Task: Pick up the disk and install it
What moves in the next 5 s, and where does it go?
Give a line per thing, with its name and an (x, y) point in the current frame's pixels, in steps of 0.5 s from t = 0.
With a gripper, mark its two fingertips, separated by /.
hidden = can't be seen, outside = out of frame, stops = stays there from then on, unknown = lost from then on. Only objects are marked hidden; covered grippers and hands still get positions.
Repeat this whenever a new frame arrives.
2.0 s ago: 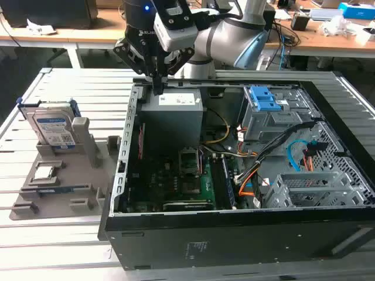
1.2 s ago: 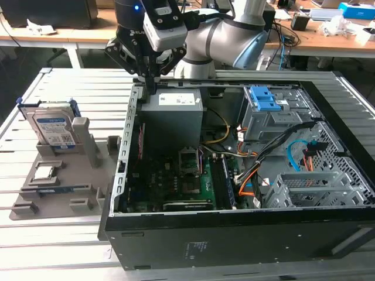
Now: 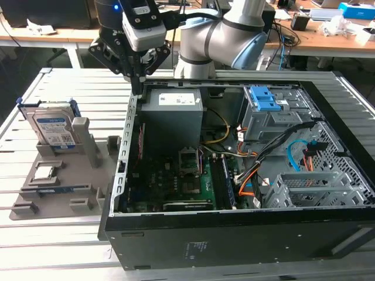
black two-finger gripper: (135, 94)/(139, 94) (131, 95)/(135, 94) (126, 95)/(130, 94) (121, 95)/(125, 94) (115, 95)/(120, 94) (111, 95)/(115, 94) (106, 95)/(110, 94) (102, 95)/(106, 94) (98, 95)/(102, 94) (93, 95)/(97, 94) (87, 95)/(91, 94)

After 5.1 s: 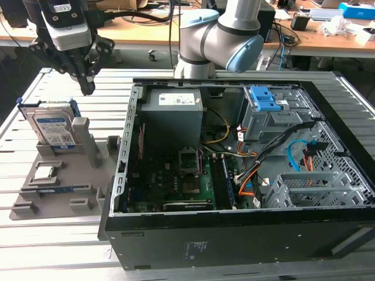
black two-finger gripper: (86, 95)/(90, 94) (79, 95)/(84, 94) (74, 95)/(79, 94) (68, 95)/(73, 94) (60, 95)/(65, 94) (55, 95)/(60, 94) (49, 95)/(54, 94) (42, 95)/(47, 94) (36, 95)/(40, 94) (31, 95)/(36, 94) (22, 95)/(27, 94)

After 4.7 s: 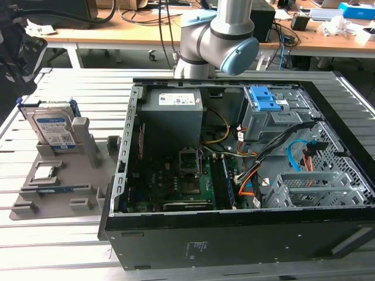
black two-finger gripper: (26, 95)/(30, 94) (20, 95)/(25, 94) (16, 95)/(21, 94) outside outside outside outside outside outside outside outside

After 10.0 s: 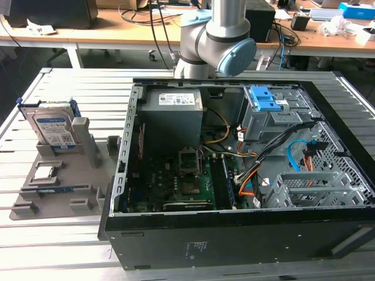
black two-finger gripper: outside outside outside outside outside outside outside (3, 94)/(10, 88) (8, 95)/(15, 89) (14, 99)/(22, 92) (21, 102)/(27, 96)

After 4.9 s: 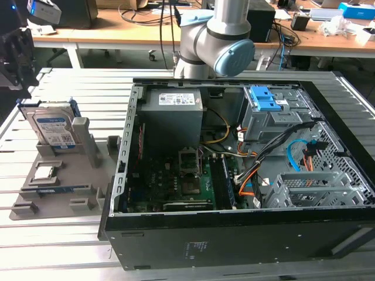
black two-finger gripper: (21, 102)/(27, 96) (23, 104)/(29, 98) (25, 106)/(31, 101) (27, 109)/(34, 104) (32, 112)/(40, 105) (37, 115)/(45, 107) (38, 118)/(45, 111) (40, 121)/(46, 114) (41, 122)/(47, 115) stops

